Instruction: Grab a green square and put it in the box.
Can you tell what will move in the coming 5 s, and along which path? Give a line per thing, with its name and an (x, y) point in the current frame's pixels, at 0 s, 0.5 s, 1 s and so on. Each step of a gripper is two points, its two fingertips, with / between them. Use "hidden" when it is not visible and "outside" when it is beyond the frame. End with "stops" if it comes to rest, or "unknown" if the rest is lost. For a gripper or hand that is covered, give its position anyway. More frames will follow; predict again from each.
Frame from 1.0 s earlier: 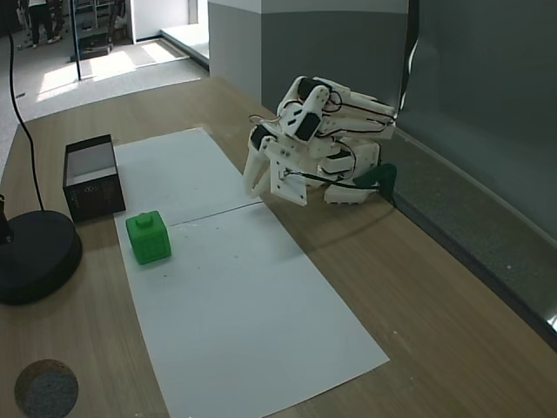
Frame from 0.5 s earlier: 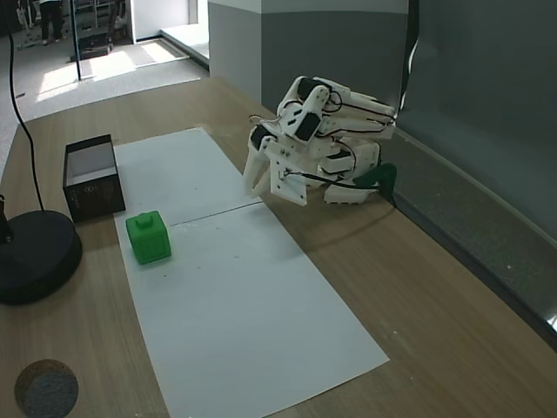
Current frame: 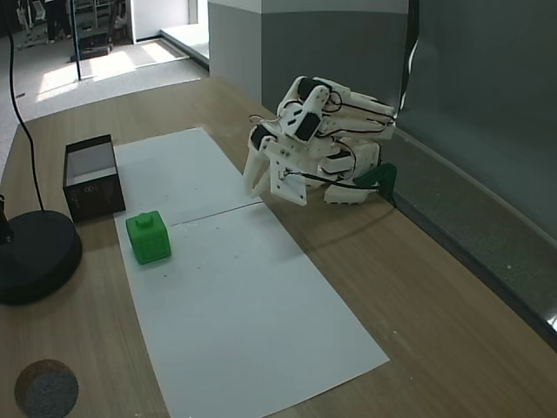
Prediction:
green cube block: (149, 238) (149, 238) (149, 238) (149, 238) (150, 238) (152, 238) (145, 223) (124, 185) (103, 147) (100, 169) (100, 177)
gripper: (252, 198)/(252, 198) (241, 197)/(236, 194) (232, 173)/(200, 139) (204, 197)/(154, 191) (175, 219)/(123, 225) (172, 235)/(128, 243) (142, 212)/(114, 212) (106, 77)/(93, 62) (101, 140)/(85, 129) (101, 151)/(73, 132) (110, 103)/(105, 100)

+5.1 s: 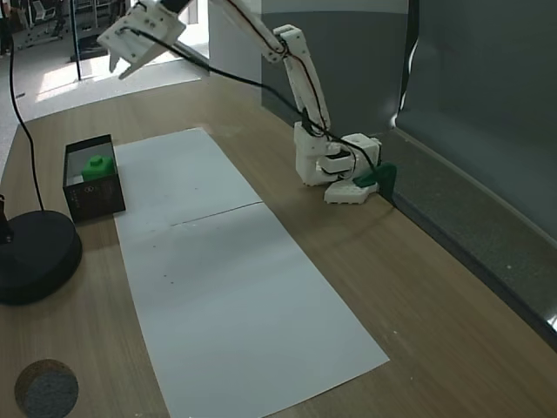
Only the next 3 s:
gripper: (119, 70)/(115, 67) (241, 28)/(241, 28) (265, 80)/(265, 80) (252, 95)/(252, 95) (228, 184)/(228, 184) (252, 198)/(252, 198) (252, 198)/(252, 198)

